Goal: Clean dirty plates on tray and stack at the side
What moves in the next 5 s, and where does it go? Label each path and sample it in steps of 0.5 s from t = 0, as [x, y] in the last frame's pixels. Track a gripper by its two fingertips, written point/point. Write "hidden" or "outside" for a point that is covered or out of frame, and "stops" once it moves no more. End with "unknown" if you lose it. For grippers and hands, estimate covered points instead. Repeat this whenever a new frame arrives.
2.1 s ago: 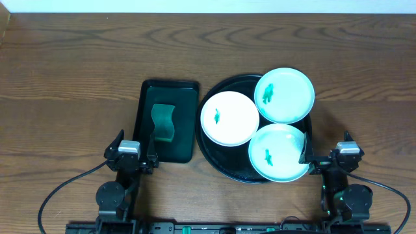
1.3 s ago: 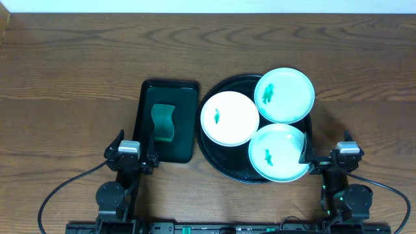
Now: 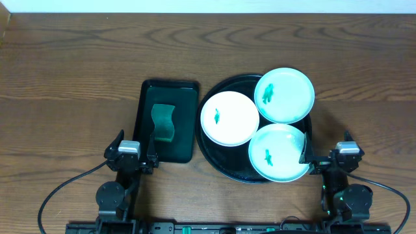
robot's right gripper: [306, 133]/[343, 132] [307, 134]/[344, 132] [308, 132]/[341, 134] [304, 133]/[338, 134] [301, 109]/[335, 111] [306, 101]/[313, 102] [279, 113]/[289, 113] [263, 114]/[273, 112] [261, 117]/[270, 115] stops

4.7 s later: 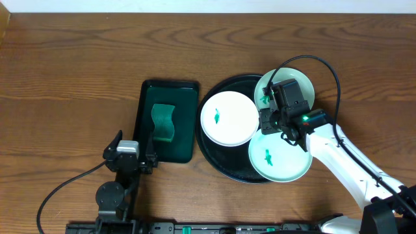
robot's left gripper: [122, 131]/[150, 133] [118, 122]/[147, 123] [123, 104]/[152, 102] [134, 116]/[160, 112] [139, 117]/[160, 114] stops
robot's right gripper: [261, 118]/[271, 116] [261, 118]/[271, 117] [259, 120]/[273, 117] [261, 122]/[272, 121] [257, 122]/[267, 122] [258, 122]/[263, 121] [257, 120]/[260, 120] [256, 119]/[259, 119] stops

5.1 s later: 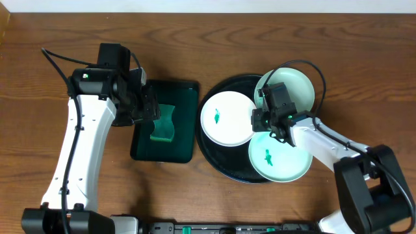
robot's left gripper: [139, 116]/[158, 112] [140, 110]/[158, 107] [145, 112]/[162, 110] [149, 118]/[164, 116] [151, 117]/[165, 115] [154, 123]/[167, 121] [153, 118]/[166, 115] [154, 124]/[166, 121] [152, 125]/[165, 121] [156, 117]/[167, 114] [155, 119]/[167, 116]

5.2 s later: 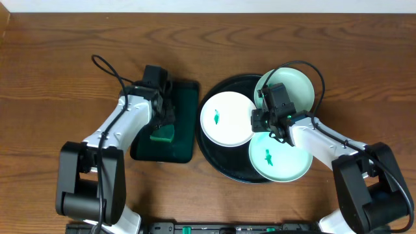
green sponge: [162, 123] [162, 123] [161, 121] [156, 114] [154, 110] [158, 113] [161, 115] [158, 112] [158, 109] [158, 109] [170, 104]
white plate: [229, 119] [229, 119] [229, 119] [229, 119] [229, 119] [228, 120] [226, 122] [226, 127] [228, 127] stops
robot's left gripper: [155, 121]/[167, 118] [156, 122]/[167, 120] [161, 123]/[162, 122] [152, 106]/[153, 106] [150, 107]/[152, 106] [157, 108]/[159, 107] [159, 113]/[161, 113] [155, 106]/[157, 106] [155, 106]/[156, 106] [155, 105]/[157, 105] [172, 100]/[173, 100]

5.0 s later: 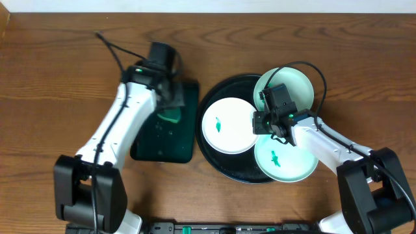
green sponge: [170, 104] [211, 108] [214, 115] [216, 120] [218, 120] [225, 118] [230, 118] [222, 124] [223, 125] [227, 119] [223, 119]
robot's left gripper: [172, 100]/[173, 100] [210, 102]/[211, 102] [210, 112]/[212, 112] [216, 117]/[218, 117] [219, 118]/[220, 118] [229, 117]/[230, 117] [228, 115]/[230, 115] [220, 124]/[221, 124] [224, 125]/[225, 125] [235, 116]/[236, 116] [221, 116]/[222, 116]

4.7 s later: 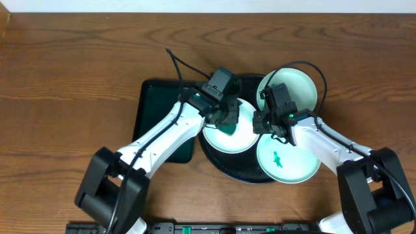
green sponge: [228, 117] [220, 120] [218, 123] [226, 126] [232, 120] [227, 121] [226, 128] [230, 124] [230, 120] [230, 126] [231, 131]
robot's left gripper: [228, 113]/[230, 113] [215, 117]/[217, 117] [216, 121]/[217, 121] [231, 123]/[232, 123] [238, 122]/[239, 122] [226, 117]/[227, 117] [228, 125]/[230, 125] [237, 128]/[239, 128] [227, 114]/[229, 114] [222, 123]/[223, 123] [234, 127]/[236, 127]

